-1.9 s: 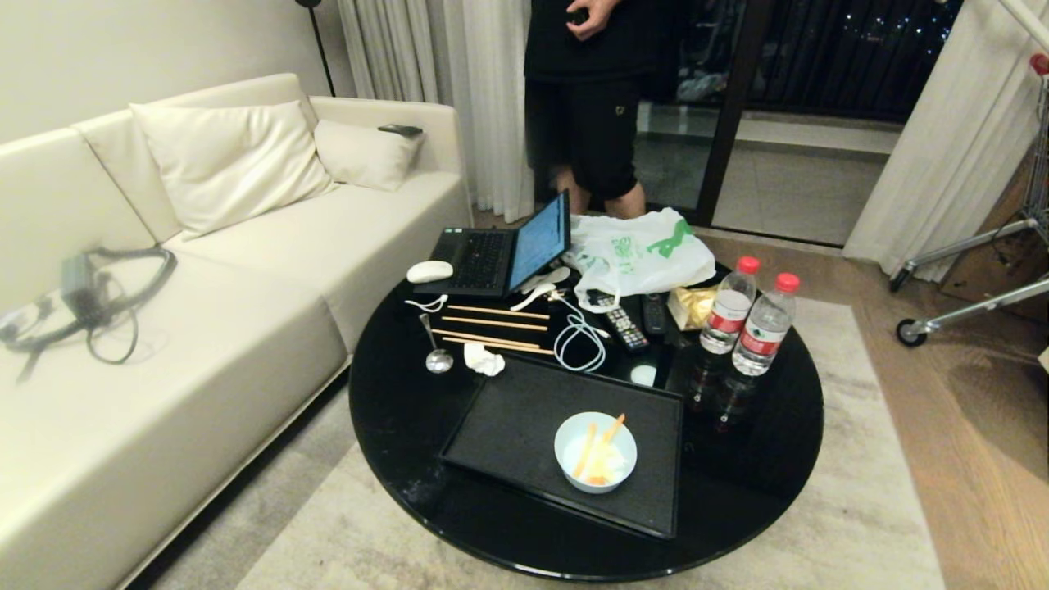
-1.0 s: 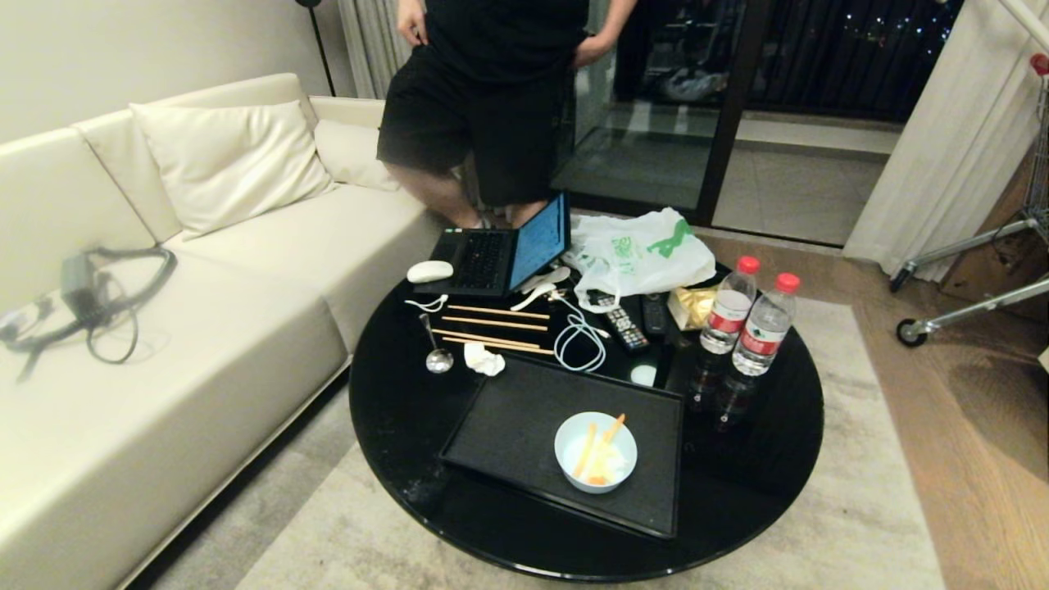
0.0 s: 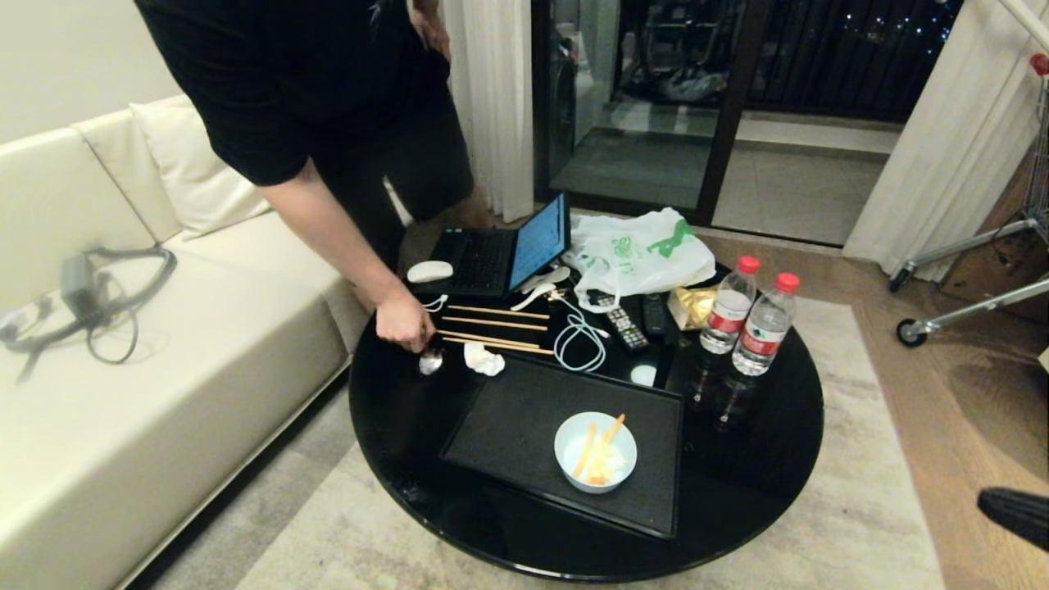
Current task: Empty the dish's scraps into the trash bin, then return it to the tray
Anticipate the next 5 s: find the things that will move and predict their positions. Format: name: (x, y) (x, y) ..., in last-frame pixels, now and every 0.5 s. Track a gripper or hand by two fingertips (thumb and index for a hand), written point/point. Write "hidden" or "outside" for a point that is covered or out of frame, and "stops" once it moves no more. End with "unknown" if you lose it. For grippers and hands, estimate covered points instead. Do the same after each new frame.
wooden chopsticks: (493, 329) (496, 327) (499, 324) (496, 316) (469, 193) (420, 160) (438, 170) (464, 180) (503, 166) (562, 159) (553, 152)
crumpled white tissue: (483, 359) (483, 359) (483, 359) (483, 359) (483, 359) (483, 359) (487, 309) (486, 214) (524, 225) (621, 221) hidden
white plastic bag with green print: (638, 254) (638, 254) (638, 254) (638, 254) (638, 254) (638, 254) (638, 254) (638, 254) (642, 250) (661, 235) (624, 216)
human hand on the left: (431, 334)/(421, 351) (455, 329)/(446, 345) (479, 324)/(470, 338) (499, 316)/(491, 332) (469, 195)/(474, 208) (463, 181)/(460, 199) (495, 304)/(488, 316) (493, 214)/(489, 228) (538, 221)/(528, 235) (634, 214)/(626, 231) (654, 225)/(646, 241)
human hand on the right: (425, 38)/(441, 56) (416, 63)/(430, 79) (407, 88)/(419, 102) (410, 108)/(421, 122) (461, 170)/(472, 185) (450, 170)/(461, 188) (452, 192)/(461, 207) (487, 194)/(499, 211) (525, 172)/(537, 189) (584, 167)/(595, 179) (572, 157)/(584, 167)
robot's right gripper: (965, 492)/(966, 490) (804, 374)/(805, 372) (692, 384)/(693, 383) (667, 429)/(669, 428) (626, 441)/(667, 429) (609, 449)/(665, 430) (607, 446)/(667, 426) (622, 444)/(683, 426) (625, 447)/(686, 430) (623, 452)/(684, 434) (622, 456)/(676, 440)

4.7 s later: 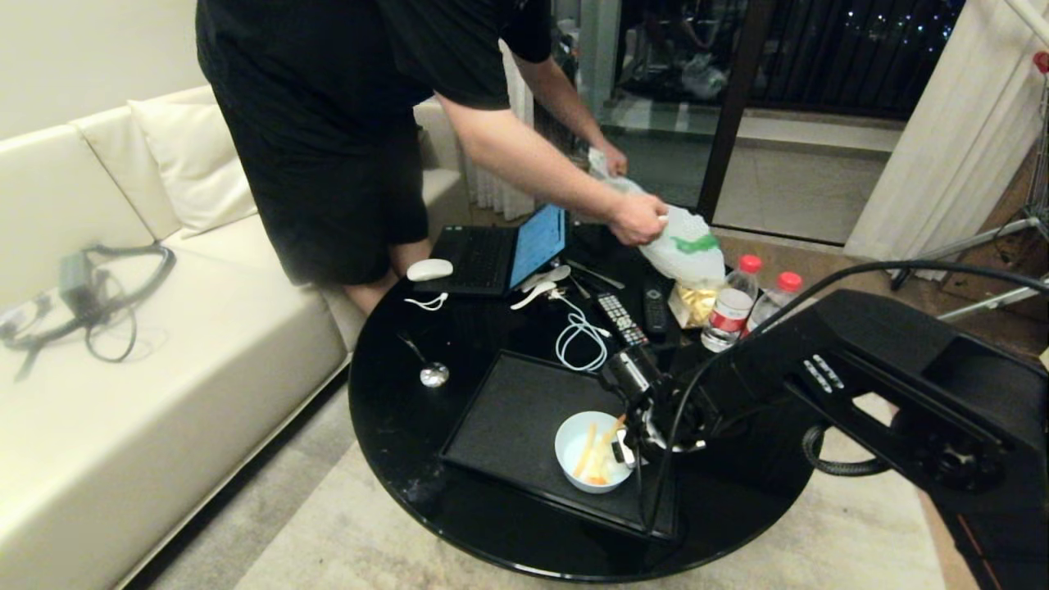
light blue bowl: (595, 451) (601, 451) (606, 451) (610, 450) (622, 446) (642, 440) (666, 437) (719, 433) (800, 458) (862, 494) (905, 544)
food scraps: (598, 454) (603, 456) (607, 458) (610, 458) (624, 453) (647, 445) (670, 442) (722, 437) (800, 461) (861, 497) (900, 546)
wooden chopsticks: (582, 157) (539, 150) (496, 143) (468, 139) (469, 145) (475, 149) (516, 154) (583, 167) (621, 246) stops
white plastic bag with green print: (667, 229) (603, 210) (539, 190) (496, 179) (504, 186) (509, 189) (536, 189) (598, 187) (559, 185) (515, 190) (527, 204)
black laptop: (497, 254) (497, 254) (497, 254) (497, 254) (497, 254) (497, 254) (497, 254) (497, 254) (497, 254) (492, 253) (476, 249)
metal spoons: (592, 272) (593, 271) (594, 271) (610, 266) (649, 254) stops
human hand on the left: (665, 211)/(659, 229) (649, 232)/(639, 247) (632, 253)/(620, 265) (629, 261)/(614, 270) (625, 248)/(613, 256) (623, 250)/(609, 258) (647, 218)/(634, 229) (596, 160)/(588, 172) (633, 246)/(620, 257) (597, 256)/(581, 262) (564, 252)/(549, 258)
human hand on the right: (603, 166)/(615, 175) (556, 153)/(569, 163) (510, 141)/(524, 151) (479, 134)/(493, 144) (478, 138)/(491, 151) (482, 143)/(495, 156) (519, 143)/(535, 154) (577, 132)/(593, 142) (532, 148)/(547, 156) (516, 159)/(533, 170) (508, 162)/(523, 173)
robot's right gripper: (621, 454)/(682, 436) (628, 456)/(668, 443) (642, 452)/(647, 451) (642, 450)/(647, 449) (660, 440)/(663, 440) (679, 437)/(682, 438) (695, 433)/(699, 433) (761, 438)/(764, 440) (847, 475)/(851, 477) (911, 518)/(915, 520) (955, 574)/(960, 577)

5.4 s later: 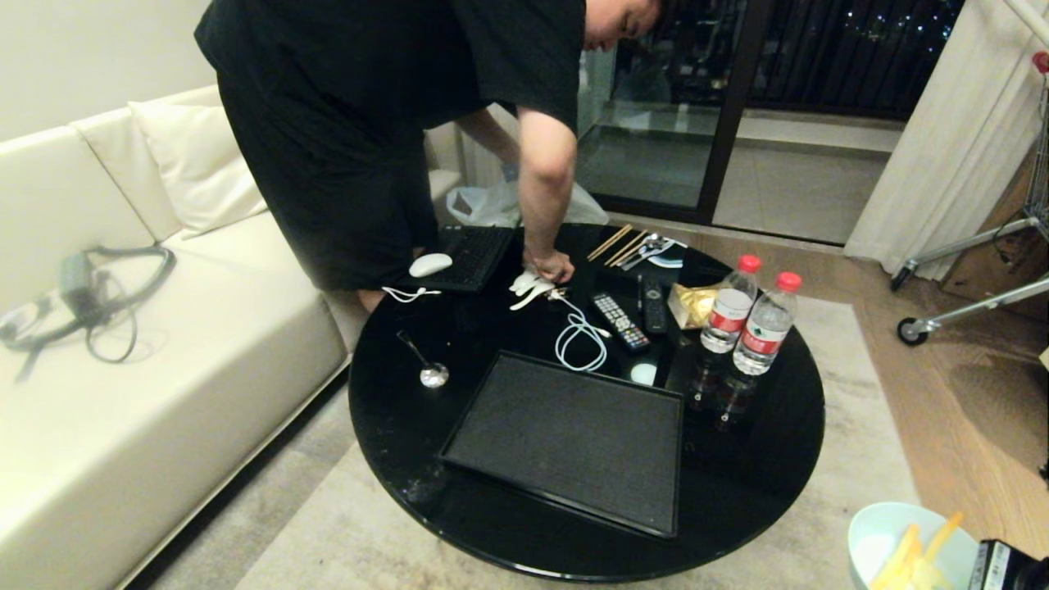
small metal ladle: (426, 364) (426, 364) (426, 364) (427, 360) (429, 348) (431, 339) (431, 339) (424, 342) (314, 385) (204, 428) (87, 482)
wooden chopsticks: (620, 246) (620, 246) (621, 246) (622, 246) (621, 240) (619, 236) (616, 237) (610, 236) (522, 243) (433, 250) (335, 261)
white plastic bag with green print: (524, 211) (532, 210) (541, 208) (531, 208) (527, 203) (523, 198) (529, 199) (543, 201) (425, 222) (307, 243) (182, 270)
black laptop: (472, 247) (472, 247) (472, 247) (472, 245) (472, 239) (472, 234) (472, 234) (464, 236) (348, 265) (232, 293) (108, 330)
metal spoons: (644, 251) (644, 251) (644, 251) (643, 249) (641, 244) (639, 239) (638, 238) (632, 238) (540, 243) (449, 248) (350, 258)
white soup spoons: (534, 279) (558, 265) (589, 241) (596, 235) (598, 232) (600, 230) (597, 230) (590, 220) (494, 233) (398, 246) (293, 263)
human hand on the left: (564, 275)/(549, 280) (576, 260)/(560, 264) (609, 236)/(595, 242) (621, 229)/(607, 237) (617, 224)/(603, 231) (614, 220)/(601, 226) (613, 222)/(598, 227) (616, 206)/(602, 211) (519, 222)/(504, 228) (421, 237)/(406, 244) (314, 255)/(299, 264)
human hand on the right: (511, 167)/(528, 177) (525, 164)/(541, 174) (532, 166)/(548, 174) (525, 171)/(542, 179) (522, 169)/(538, 176) (520, 168)/(536, 174) (528, 175)/(544, 181) (530, 183)/(548, 188) (412, 194)/(431, 201) (295, 206)/(314, 215) (169, 223)/(189, 233)

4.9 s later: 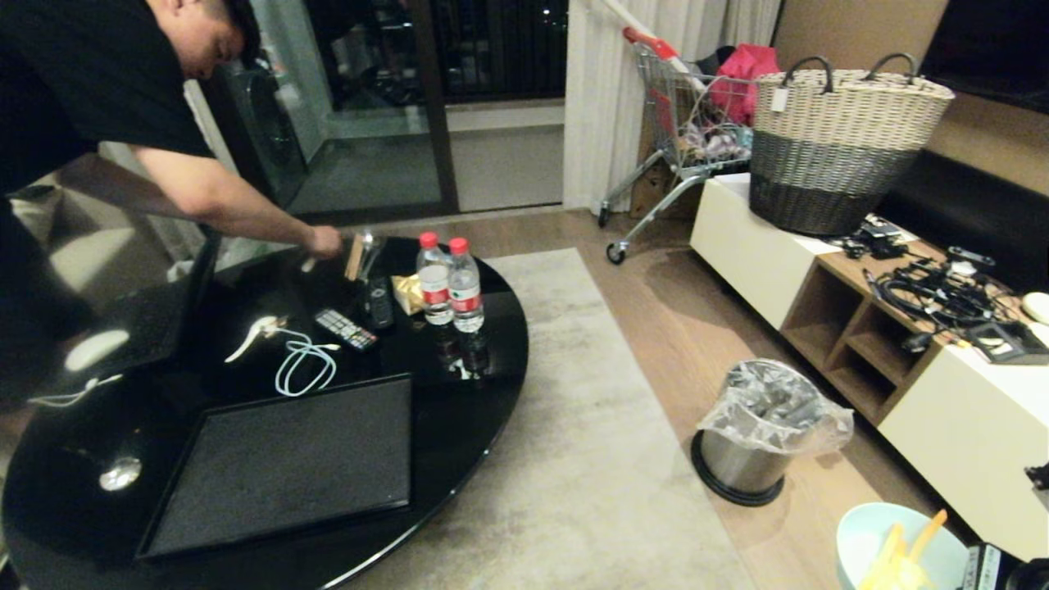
small metal ladle: (108, 465) (2, 549) hidden hidden hidden hidden hidden hidden hidden hidden hidden
wooden chopsticks: (356, 256) (188, 309) (75, 354) hidden hidden hidden hidden hidden hidden hidden hidden
white plastic bag with green print: (205, 261) (90, 308) hidden hidden hidden hidden hidden hidden hidden hidden hidden
black laptop: (131, 318) (16, 377) hidden hidden hidden hidden hidden hidden hidden hidden hidden
metal spoons: (370, 252) (207, 303) (95, 344) hidden hidden hidden hidden hidden hidden hidden hidden
white soup spoons: (315, 257) (135, 310) (8, 357) hidden hidden hidden hidden hidden hidden hidden hidden
human hand on the left: (336, 251)/(321, 259) (168, 295)/(152, 306) (66, 336)/(48, 349) outside outside outside outside outside outside outside outside
human hand on the right: (193, 216)/(213, 226) (74, 251)/(93, 262) outside outside outside outside outside outside outside outside outside

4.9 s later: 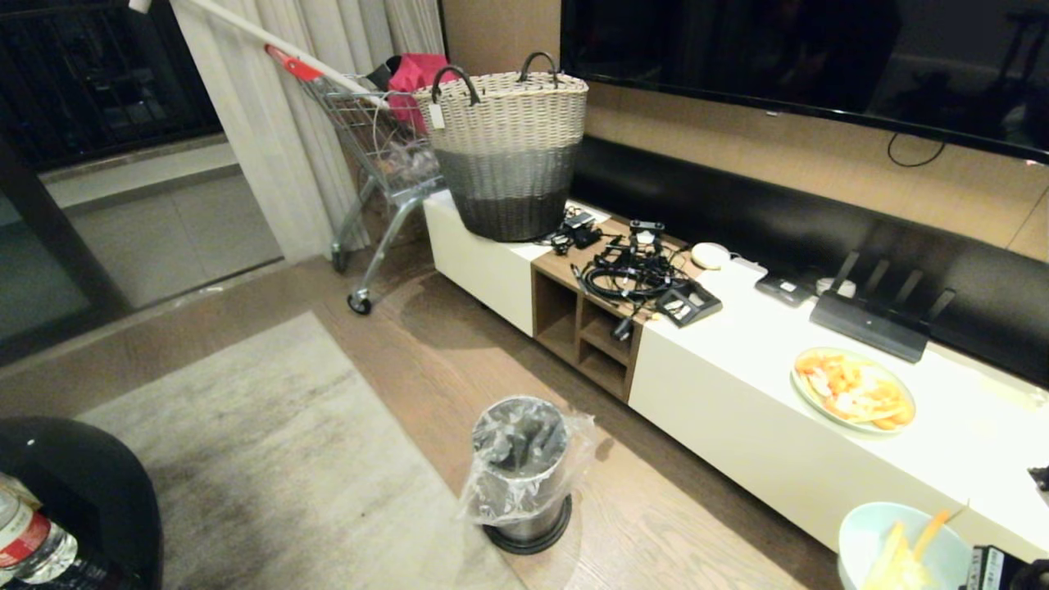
light blue bowl: (911, 564) (910, 559) (913, 562) (913, 561) (913, 560) (914, 560) (915, 560) (914, 558) (913, 546) (894, 517) (840, 456)
food scraps: (905, 565) (903, 561) (906, 564) (906, 563) (907, 562) (907, 562) (908, 562) (908, 560) (905, 546) (885, 517) (831, 454)
robot's right gripper: outside outside outside outside outside outside outside outside outside (956, 538)/(960, 540) (886, 458)/(890, 459)

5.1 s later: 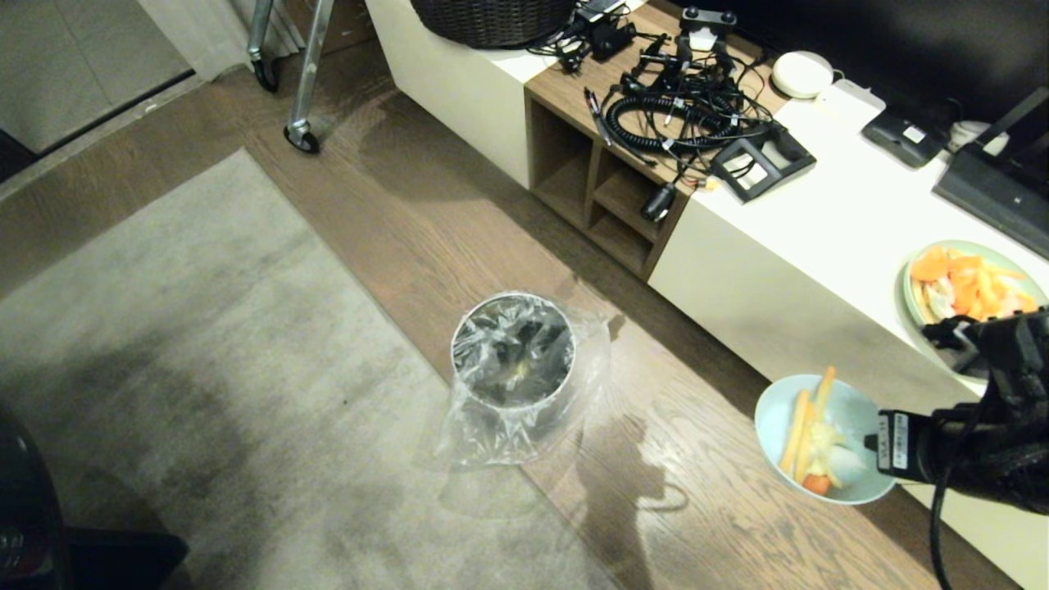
light blue bowl: (826, 439) (751, 382) (680, 334) (638, 299) (601, 295) (563, 291) (538, 298) (519, 297) (510, 279) (504, 259) (500, 252)
food scraps: (816, 438) (742, 382) (674, 335) (634, 301) (597, 296) (561, 291) (538, 297) (520, 296) (514, 281) (510, 267) (512, 292)
robot's right gripper: (865, 442)/(869, 443) (788, 384)/(792, 385) (715, 333)/(719, 333) (672, 297)/(675, 297) (614, 281)/(618, 280) (595, 277)/(599, 277) (580, 275)/(583, 274) (555, 273)/(558, 271) (547, 255)/(549, 253) (539, 229)/(542, 227) (531, 222)/(534, 220)

